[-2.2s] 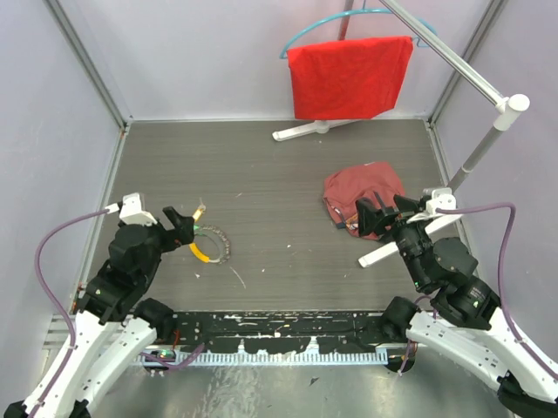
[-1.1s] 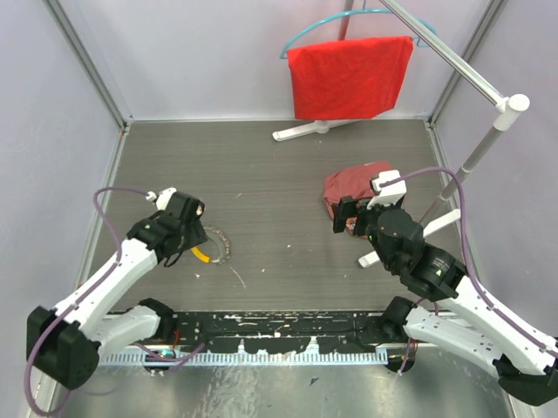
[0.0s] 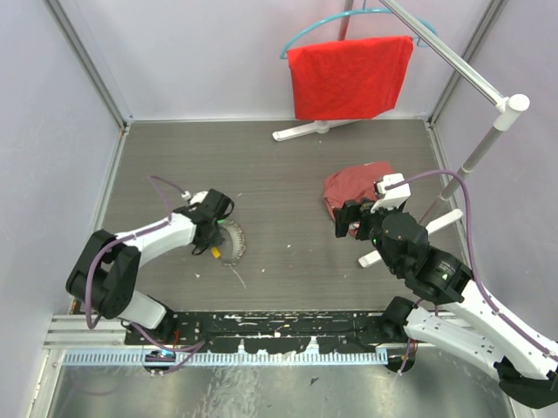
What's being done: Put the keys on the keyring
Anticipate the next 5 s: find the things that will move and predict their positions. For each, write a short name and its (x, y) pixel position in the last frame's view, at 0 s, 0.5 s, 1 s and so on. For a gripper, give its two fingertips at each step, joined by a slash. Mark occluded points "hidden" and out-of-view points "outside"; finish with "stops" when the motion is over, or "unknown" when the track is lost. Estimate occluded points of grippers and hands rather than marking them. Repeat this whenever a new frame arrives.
large metal keyring with yellow grip and green tag: (228, 243) (258, 251) stops
key with yellow tag: hidden (199, 211) (199, 211) (199, 211) (212, 212) (233, 217) (247, 222) stops
robot's left gripper: (212, 246)/(216, 245) (232, 250)/(251, 253) (198, 213)/(215, 211) (190, 209)/(204, 207) (204, 208)/(209, 207) (250, 211)/(253, 211) (254, 206)/(260, 206) (209, 222)/(221, 221) (209, 236)/(221, 235) (210, 238)/(222, 237) (213, 239)/(225, 239)
robot's right gripper: (335, 209)/(369, 204) (335, 210)/(369, 204) (335, 210)/(369, 204) (336, 214)/(371, 207) (336, 214)/(370, 208) (335, 216)/(368, 209) (331, 219)/(364, 211) (272, 219)/(296, 213) (257, 229)/(271, 225) (258, 227)/(266, 223) (259, 230)/(265, 227)

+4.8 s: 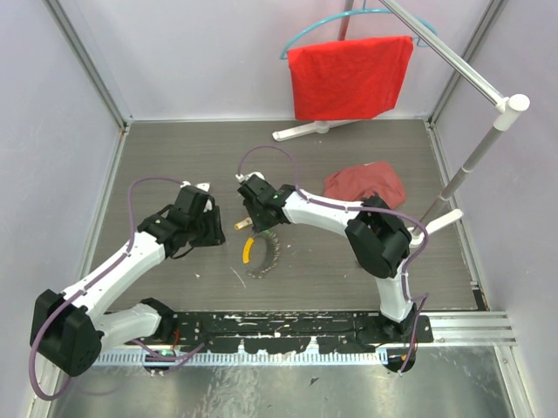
large metal keyring with yellow grip and green tag: (261, 252) (261, 252) (274, 245) (289, 239) (289, 239) (289, 239) (290, 238) (290, 235) (287, 230) (277, 228) (273, 232)
robot's left gripper: (212, 239)/(224, 238) (213, 239)/(225, 239) (215, 240)/(227, 239) (224, 240)/(237, 239) (218, 235)/(231, 234) (200, 234)/(215, 231) (200, 235)/(216, 232) (200, 235)/(216, 232) (216, 232)/(234, 232) (244, 225)/(259, 232) (262, 227)/(272, 237)
robot's right gripper: (260, 228)/(267, 225) (262, 234)/(265, 232) (286, 228)/(286, 228) (299, 217)/(311, 215) (262, 219)/(273, 215) (256, 236)/(266, 234) (263, 243)/(269, 242) (270, 238)/(270, 238) (276, 231)/(276, 231) (284, 224)/(284, 224) (279, 224)/(279, 224)

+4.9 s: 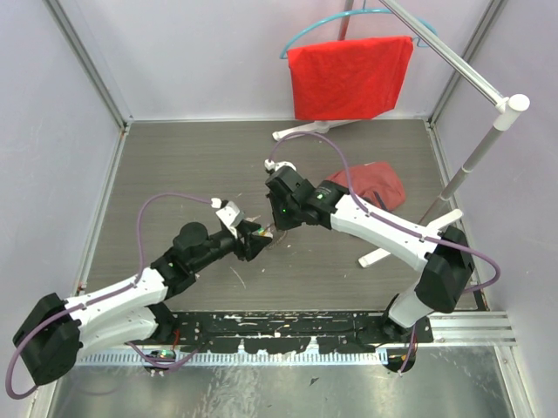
large metal keyring with yellow grip and green tag: (273, 233) (274, 226) (273, 213) (281, 213) (282, 214) (281, 217) (277, 226) (283, 219) (285, 214) stops
robot's left gripper: (261, 226)/(271, 237) (257, 224)/(266, 233) (263, 219)/(275, 227) (267, 211)/(278, 222) (269, 206)/(281, 221) (267, 202)/(277, 215) (268, 202)/(274, 210) (258, 199)/(267, 212) (275, 211)/(284, 226) (272, 205)/(284, 221) (261, 195)/(275, 207)
robot's right gripper: (279, 224)/(279, 224) (278, 216)/(278, 216) (279, 206)/(279, 206) (288, 200)/(288, 200) (288, 207)/(288, 207) (286, 211)/(286, 211) (286, 212)/(286, 212) (292, 205)/(292, 205) (294, 199)/(294, 199) stops

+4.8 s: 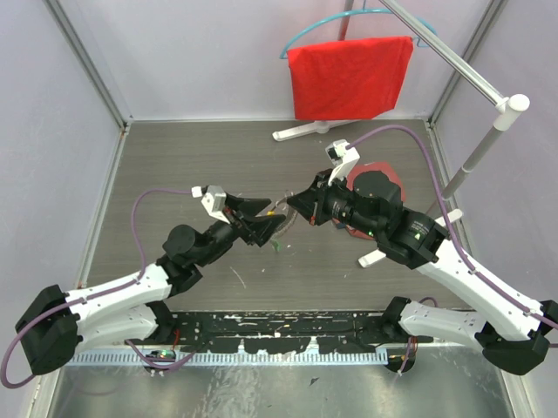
large metal keyring with yellow grip and green tag: (282, 217) (280, 206) (278, 199) (277, 198) (277, 201) (277, 203) (277, 204) (279, 203) (278, 202) (279, 204) (267, 212)
robot's left gripper: (271, 200)/(284, 213) (251, 198)/(264, 214) (273, 206)/(286, 223) (270, 196)/(283, 214) (270, 192)/(283, 214) (271, 192)/(281, 208) (272, 193)/(278, 203) (270, 189)/(277, 198) (271, 187)/(275, 193) (272, 188)/(272, 188) (265, 196)/(265, 196)
robot's right gripper: (290, 199)/(290, 199) (291, 194)/(291, 194) (285, 188)/(285, 188) (286, 191)/(286, 191) (285, 196)/(285, 196) (285, 197)/(285, 197) (285, 197)/(285, 197) (285, 197)/(285, 197) (285, 197)/(285, 197) (285, 198)/(285, 198) (284, 199)/(291, 195)

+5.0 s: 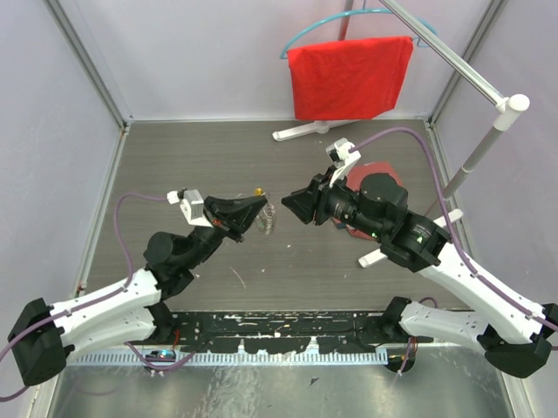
large metal keyring with yellow grip and green tag: (265, 213) (274, 238) (272, 245) (268, 247) (272, 242) (271, 239) (268, 237) (264, 235) (266, 243) (269, 253) (268, 255)
robot's left gripper: (265, 197)/(265, 197) (269, 222)/(269, 222) (261, 236)/(261, 236) (262, 241)/(262, 241) (265, 231)/(265, 231) (264, 230)/(264, 230) (263, 229)/(263, 229) (262, 226)/(262, 226) (259, 220)/(258, 233) (257, 225)/(258, 236) (262, 225)/(264, 234)
robot's right gripper: (284, 200)/(292, 195) (291, 214)/(303, 197) (307, 249)/(309, 226) (299, 242)/(300, 226) (280, 236)/(280, 222) (268, 235)/(268, 224) (263, 231)/(263, 224) (264, 226)/(264, 226) (265, 228)/(265, 227) (271, 234)/(271, 233) (270, 234)/(270, 234)

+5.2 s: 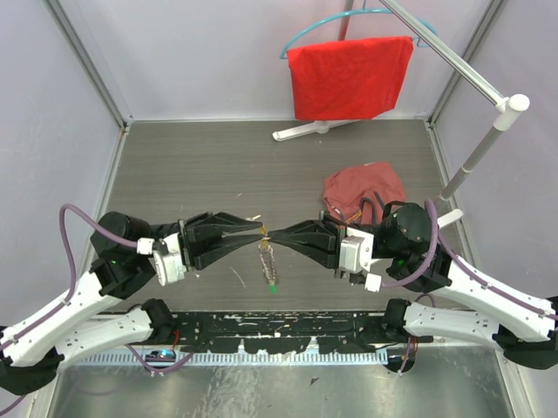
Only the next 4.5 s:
large metal keyring with yellow grip and green tag: (267, 256) (267, 247) (270, 249) (270, 245) (268, 233) (262, 234) (261, 232) (266, 231) (264, 233) (272, 245)
robot's left gripper: (264, 227)/(265, 236) (267, 236)/(267, 236) (269, 237)/(269, 237) (263, 230)/(263, 230) (261, 222)/(261, 222) (258, 220)/(258, 220) (258, 219)/(258, 219) (258, 217)/(258, 217) (254, 208)/(256, 223) (255, 210)/(259, 228)
robot's right gripper: (268, 235)/(268, 235) (268, 236)/(268, 236) (269, 243)/(270, 229) (279, 235)/(280, 222) (266, 226)/(267, 216) (264, 223)/(265, 212) (260, 222)/(261, 214) (259, 217)/(259, 217) (262, 221)/(262, 221) (272, 230)/(272, 230)

